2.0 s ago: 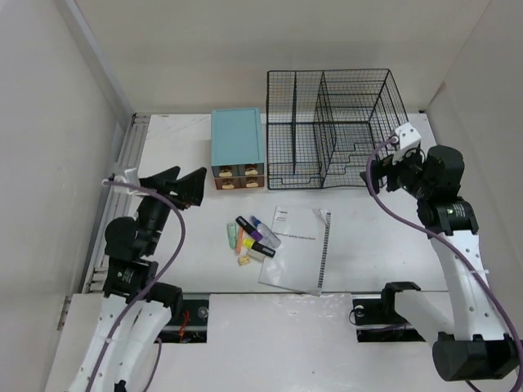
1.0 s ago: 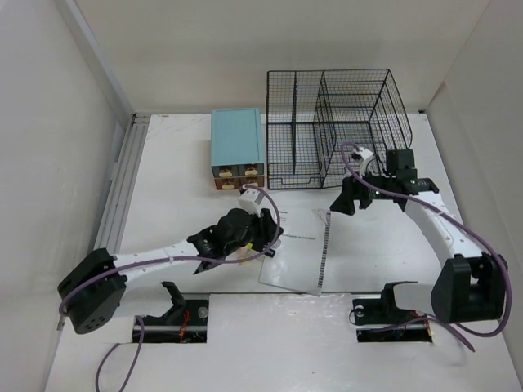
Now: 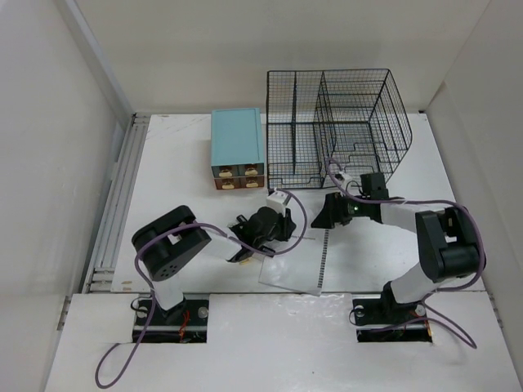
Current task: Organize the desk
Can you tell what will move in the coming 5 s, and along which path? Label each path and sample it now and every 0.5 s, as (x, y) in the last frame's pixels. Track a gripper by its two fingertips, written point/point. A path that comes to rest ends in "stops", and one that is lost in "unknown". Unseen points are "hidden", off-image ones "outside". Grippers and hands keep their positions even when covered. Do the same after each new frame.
white instruction booklet: (296, 250) (300, 247) (303, 198) (302, 139) (304, 106) (318, 90) (337, 83) (316, 97) (303, 120) (301, 127) (301, 127)
robot's left gripper: (292, 223)/(295, 224) (295, 215)/(308, 219) (280, 176)/(300, 183) (254, 176)/(274, 184) (239, 191)/(258, 198) (237, 193)/(257, 199) (238, 194)/(257, 200) (237, 196)/(256, 202) (236, 197)/(255, 203) (234, 198)/(250, 198) (232, 203)/(246, 199)
robot's right gripper: (311, 225)/(322, 221) (313, 226)/(313, 226) (319, 179)/(319, 179) (314, 110)/(314, 110) (327, 92)/(327, 92) (344, 84)/(344, 84) (351, 84)/(351, 84) (324, 94)/(324, 94) (309, 116)/(309, 116) (302, 109)/(329, 104) (330, 104)/(330, 104)

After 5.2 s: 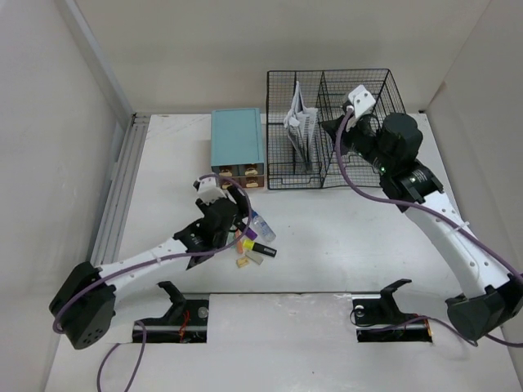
robot's left gripper: (226, 204)/(244, 197) (215, 185)/(230, 174) (224, 179)/(236, 170) (224, 175)/(232, 170) (218, 179)/(231, 169) (223, 175)/(230, 170) (218, 197)/(231, 187) (212, 194)/(222, 187) (188, 188)/(194, 184) (186, 194)/(192, 190) (185, 195)/(192, 191)
robot's right gripper: (323, 122)/(323, 122) (308, 155)/(314, 145) (302, 170)/(309, 152) (301, 171)/(308, 153) (301, 171)/(308, 153) (300, 171)/(307, 154) (292, 186)/(297, 166) (265, 219)/(267, 206) (260, 225)/(266, 213) (269, 234)/(279, 222) (264, 227)/(276, 217)

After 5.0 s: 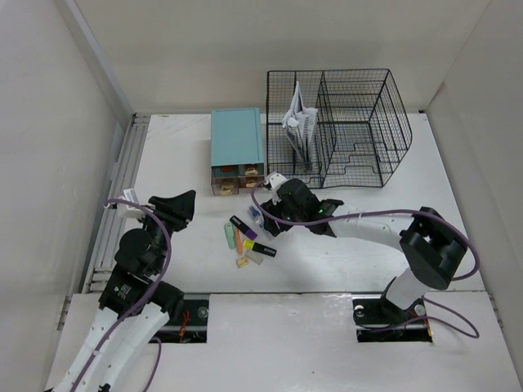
clear bottle with blue cap: (262, 223) (263, 222) (263, 222) (257, 213) (258, 209) (242, 183) (231, 176) hidden hidden hidden hidden
robot's left gripper: (185, 195)/(192, 191) (186, 197)/(192, 193) (185, 197)/(191, 193) (184, 198)/(190, 194) (183, 199)/(190, 195) (180, 198)/(186, 194) (180, 200)/(186, 196) (179, 200)/(185, 197) stops
robot's right gripper: (264, 227)/(276, 217) (262, 231)/(274, 222) (265, 233)/(274, 227) (263, 228)/(269, 222) (263, 213)/(267, 205) (260, 200)/(263, 190) (242, 183)/(246, 174) (246, 176)/(250, 168) (246, 180)/(249, 172) (243, 180)/(246, 171) (243, 177)/(246, 168)

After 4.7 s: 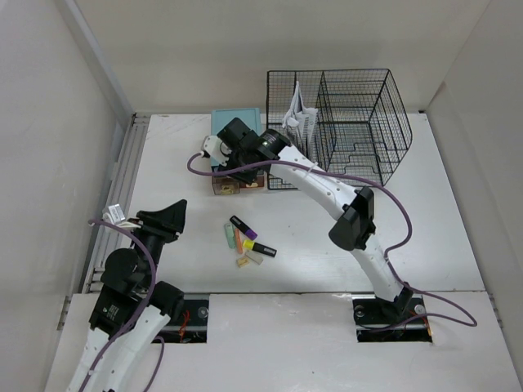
robot's left gripper: (177, 203)/(183, 200) (177, 204)/(183, 201) (177, 206)/(183, 202) (176, 207)/(183, 203) (177, 207)/(183, 203) (180, 204)/(183, 202) (223, 203)/(223, 202) (225, 193)/(231, 188) (221, 176)/(227, 171) (220, 178)/(228, 171) (238, 187)/(245, 181)
robot's right gripper: (243, 179)/(246, 170) (240, 181)/(243, 172) (240, 183)/(242, 173) (236, 186)/(238, 176) (233, 190)/(236, 173) (228, 180)/(228, 180) (279, 138)/(279, 138) (274, 152)/(274, 152) (279, 153)/(279, 153) (280, 159)/(283, 151) (276, 164)/(279, 155)

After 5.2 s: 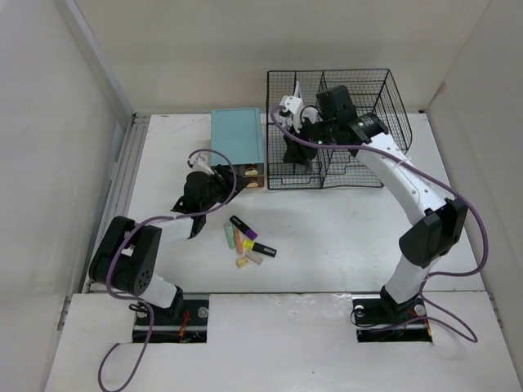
small translucent drawer: (251, 170) (251, 170) (251, 170) (251, 170) (251, 172) (252, 180) stops
robot's left gripper: (242, 185)/(249, 179) (248, 177)/(254, 171) (249, 176)/(254, 170) (249, 175)/(254, 168) (252, 172)/(255, 167) (254, 190)/(257, 186) (257, 207)/(268, 195) (235, 199)/(236, 199) (179, 208)/(196, 197) (177, 213)/(195, 202) (178, 214)/(196, 203)
robot's right gripper: (282, 160)/(286, 151) (282, 159)/(286, 150) (282, 160)/(285, 152) (282, 162)/(285, 154) (281, 162)/(285, 154) (281, 162)/(284, 154) (280, 167)/(286, 152) (284, 205)/(285, 198) (263, 235)/(263, 228) (259, 255)/(259, 246) (257, 257)/(257, 247)

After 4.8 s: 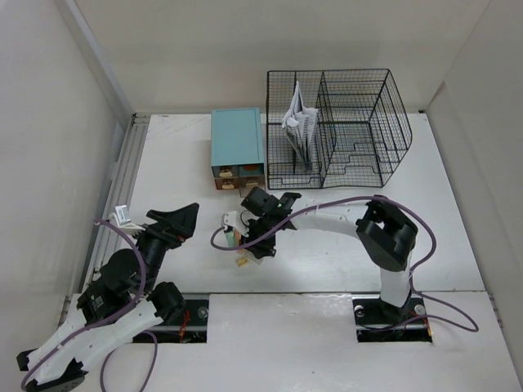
yellow and black highlighter: (260, 248) (258, 245) (258, 239) (260, 237) (260, 237) (260, 238) (254, 218) hidden (248, 148) (246, 172) (249, 177)
robot's right gripper: (257, 258)/(257, 248) (255, 254)/(256, 244) (254, 248)/(256, 238) (257, 246)/(259, 235) (259, 242)/(260, 231) (261, 241)/(262, 236) (257, 234)/(258, 227) (249, 178)/(251, 170) (249, 152)/(252, 146) (242, 177)/(245, 172) (246, 183)/(249, 177)

